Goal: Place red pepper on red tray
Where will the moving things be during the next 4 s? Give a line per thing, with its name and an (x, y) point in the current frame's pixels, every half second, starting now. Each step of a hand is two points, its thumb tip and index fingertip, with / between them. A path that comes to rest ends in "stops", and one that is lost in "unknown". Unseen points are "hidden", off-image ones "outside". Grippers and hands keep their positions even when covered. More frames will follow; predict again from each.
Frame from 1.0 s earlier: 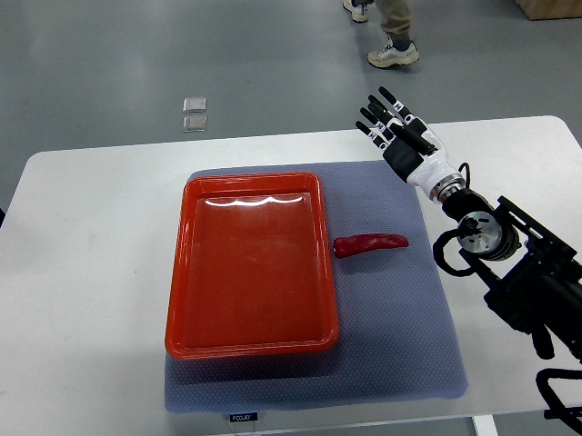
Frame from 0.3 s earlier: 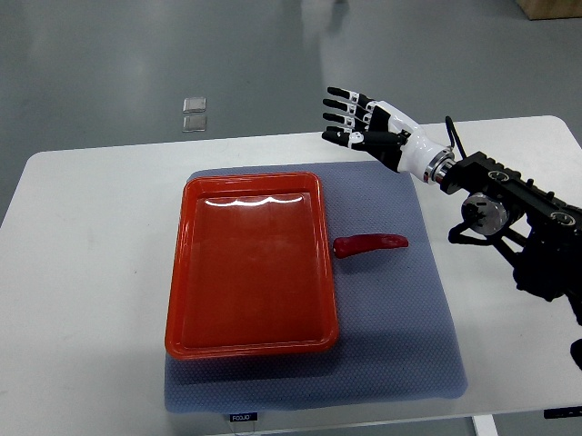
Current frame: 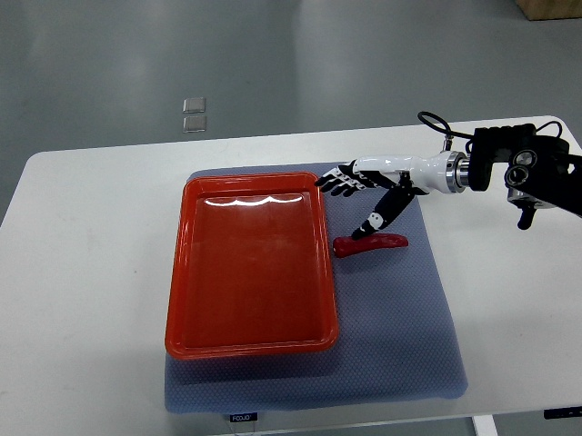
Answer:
red pepper: (369, 243) (369, 243) (369, 243) (375, 223) (323, 201) (247, 241) (236, 255) (232, 267) (232, 269)
black and white robot hand: (355, 236)/(316, 183) (371, 264)/(332, 215) (373, 262)/(344, 231) (377, 235)/(356, 218) (328, 212)/(307, 195) (254, 251)/(231, 236) (242, 266)/(219, 250) (251, 249)/(219, 204) (307, 127)/(312, 89)

